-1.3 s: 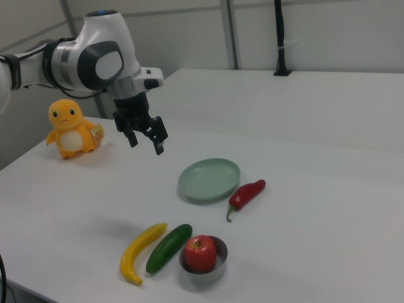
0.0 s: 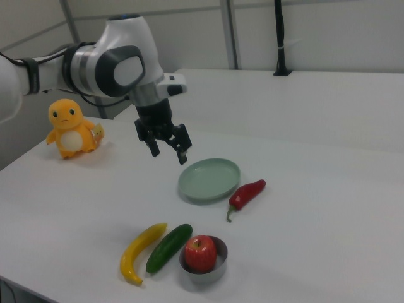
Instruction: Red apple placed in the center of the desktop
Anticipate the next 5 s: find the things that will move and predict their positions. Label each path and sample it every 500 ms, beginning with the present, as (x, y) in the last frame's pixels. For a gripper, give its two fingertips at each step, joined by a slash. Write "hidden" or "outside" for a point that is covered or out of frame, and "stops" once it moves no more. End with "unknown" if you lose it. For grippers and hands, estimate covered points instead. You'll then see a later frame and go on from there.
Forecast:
red apple: (201, 254) (201, 254) (201, 254) (201, 254) (201, 254) (200, 251) (198, 247) (187, 224) (175, 200) (164, 179) (154, 180)
gripper: (184, 163)/(159, 156) (201, 192)/(171, 190) (209, 227)/(175, 228) (214, 240)/(180, 241) (213, 247)/(185, 249) (211, 248)/(188, 249) (209, 242)/(185, 244) (200, 221)/(176, 223) (187, 195)/(165, 197) (170, 177)/(150, 176) (152, 174)/(137, 170)

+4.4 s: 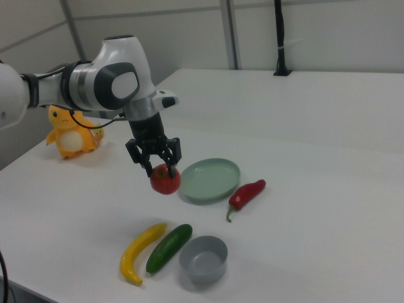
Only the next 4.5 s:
red apple: (165, 179) (156, 180) (146, 180) (151, 184) (157, 187) (159, 189) (157, 189) stops
gripper: (174, 176)/(154, 176) (155, 172)/(139, 169) (150, 179)/(137, 174) (155, 183)/(142, 179) (158, 182)/(144, 178) (160, 181)/(142, 176) (162, 178)/(144, 172) (164, 153)/(143, 150) (160, 148)/(137, 141) (158, 152)/(135, 144)

